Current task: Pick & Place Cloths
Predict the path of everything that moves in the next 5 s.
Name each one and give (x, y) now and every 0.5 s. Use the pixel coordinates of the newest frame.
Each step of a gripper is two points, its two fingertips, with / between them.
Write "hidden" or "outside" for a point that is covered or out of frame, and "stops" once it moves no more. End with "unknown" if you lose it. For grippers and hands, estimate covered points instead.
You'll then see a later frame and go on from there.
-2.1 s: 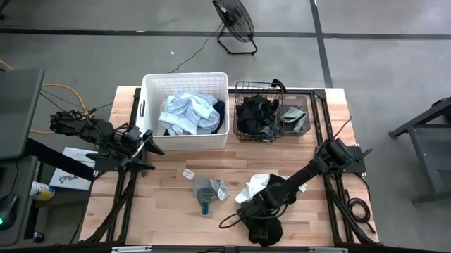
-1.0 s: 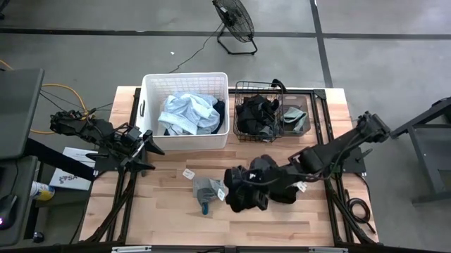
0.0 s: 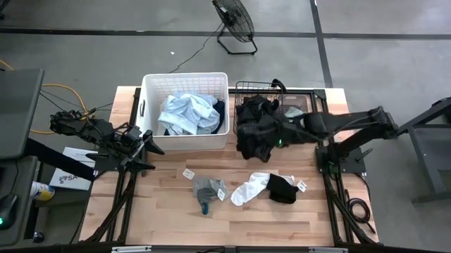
black underwear: (253, 143) (253, 118) (254, 116) (256, 114) (255, 117) (256, 115) stops
robot's left gripper: (165, 155)/(156, 168) (167, 149)/(160, 163) (168, 143)/(163, 157) (168, 143)/(163, 158) (168, 143)/(163, 158) (168, 144)/(163, 158) (168, 145)/(162, 159) (167, 150)/(160, 164) (164, 158)/(155, 172) (163, 160)/(153, 174) (162, 163)/(151, 176)
robot's right gripper: (255, 139)/(256, 138) (265, 109)/(265, 108) (263, 101)/(263, 100) (259, 106)/(260, 106) (254, 115)/(254, 115) (258, 110)/(261, 108) (260, 114)/(269, 107) (277, 138)/(289, 131) (281, 165)/(297, 162) (278, 193)/(291, 185) (285, 205)/(288, 190)

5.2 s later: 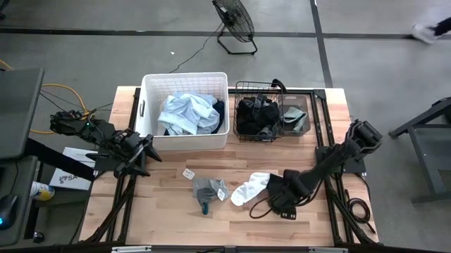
black sock: (282, 189) (282, 189) (282, 189) (283, 188) (285, 180) (288, 168) (292, 140) (293, 125) (293, 118) (292, 111) (293, 113)
robot's left gripper: (162, 163)/(151, 176) (162, 164)/(150, 178) (169, 170)/(157, 184) (168, 171)/(156, 185) (168, 171)/(156, 184) (168, 171)/(155, 184) (172, 164)/(161, 178) stops
robot's right gripper: (286, 206)/(287, 190) (283, 202)/(285, 186) (281, 200)/(282, 188) (284, 197)/(285, 197) (282, 199)/(282, 199) (284, 169)/(284, 169) (296, 137)/(296, 137) (298, 112)/(298, 112) (298, 107)/(298, 107) (295, 112)/(295, 112) (297, 116)/(297, 116)

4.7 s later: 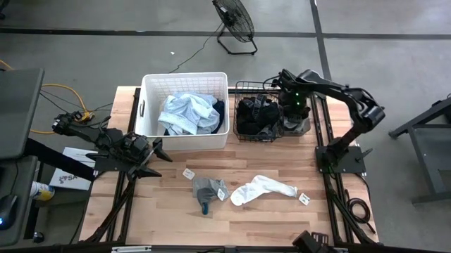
black underwear: (257, 112) (257, 112) (262, 111) (266, 110) stops
black sock: (292, 112) (293, 113) (296, 114) (300, 114) (301, 114) (301, 114) (302, 115) hidden (302, 115) stops
small gray bin: (295, 116) (297, 116) (301, 116) (305, 115) stops
robot's left gripper: (172, 163)/(162, 176) (172, 163)/(162, 176) (172, 163)/(162, 176) (172, 163)/(162, 176) (172, 163)/(162, 176) (172, 163)/(162, 176) (172, 163)/(162, 176) (172, 162)/(163, 175) (179, 167)/(172, 180) (187, 172)/(182, 186) (202, 173)/(198, 188)
robot's right gripper: (295, 114)/(295, 113) (295, 117)/(295, 116) (297, 117)/(297, 117) (302, 117)/(302, 117) (299, 121)/(300, 117) (297, 119)/(301, 108) (292, 122)/(299, 110) (275, 127)/(283, 117) (266, 142)/(275, 133) (269, 156)/(275, 145) (271, 164)/(275, 150)

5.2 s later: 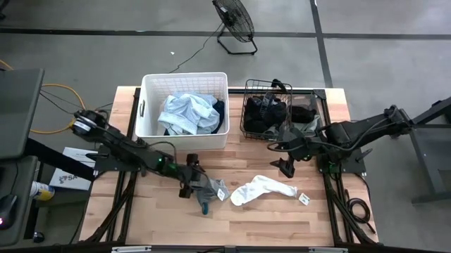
light gray sock: (209, 190) (209, 190) (211, 186) (220, 173) (230, 159) (234, 152) (232, 153) (233, 155) (240, 150) (250, 140) (261, 131)
robot's left gripper: (205, 173)/(202, 188) (200, 177)/(200, 188) (198, 187)/(198, 187) (206, 181)/(206, 181) (221, 161)/(221, 161) (226, 152)/(226, 152) (229, 152)/(229, 152) (230, 152)/(230, 152) (230, 151)/(230, 154) (225, 140)/(227, 155) (211, 130)/(214, 146)
robot's right gripper: (271, 164)/(275, 150) (271, 164)/(275, 150) (271, 164)/(275, 150) (268, 164)/(271, 150) (258, 161)/(260, 146) (240, 161)/(242, 144) (228, 162)/(231, 145) (229, 156)/(230, 151) (230, 157)/(230, 157) (235, 155)/(235, 155) (258, 136)/(258, 135)

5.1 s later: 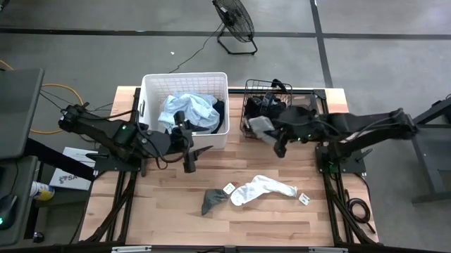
light gray sock: (263, 129) (281, 124) (301, 121) (309, 120) (309, 119) (306, 118) (305, 116) (305, 115) (305, 113) stops
robot's left gripper: (210, 130)/(213, 146) (209, 132)/(212, 148) (209, 132)/(212, 148) (208, 133)/(211, 149) (207, 133)/(210, 149) (207, 134)/(209, 149) (206, 134)/(209, 149) (206, 134)/(209, 149) (205, 134)/(208, 149) (205, 137)/(207, 152) (199, 144)/(202, 158)
robot's right gripper: (264, 132)/(264, 132) (302, 121)/(302, 121) (316, 118)/(316, 117) (311, 112)/(311, 112) (307, 110)/(307, 110) (303, 113)/(303, 113) (301, 111)/(303, 112) (299, 104)/(307, 108) (295, 101)/(302, 104) (289, 110)/(294, 110) (284, 122)/(286, 118)

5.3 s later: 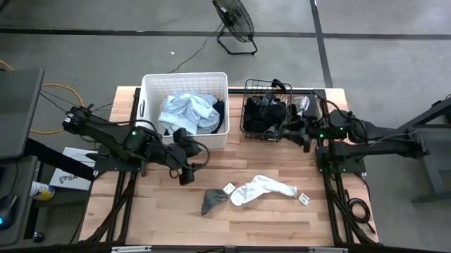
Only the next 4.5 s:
dark gray sock: (213, 200) (213, 200) (213, 200) (213, 200) (213, 199) (225, 193) (246, 177) (256, 156) (262, 149) (264, 149)
robot's left gripper: (201, 150)/(204, 164) (204, 159)/(207, 172) (205, 176)/(205, 189) (210, 190)/(204, 201) (211, 195)/(207, 200) (215, 194)/(214, 194) (241, 170)/(241, 170) (245, 151)/(245, 151) (252, 150)/(252, 150) (257, 156)/(257, 156)
robot's right gripper: (280, 135)/(281, 128) (277, 163)/(274, 153) (273, 174)/(270, 162) (272, 174)/(269, 163) (271, 172)/(269, 161) (270, 172)/(267, 161) (268, 172)/(265, 161) (265, 163)/(263, 150) (255, 164)/(254, 151) (253, 157)/(253, 146)

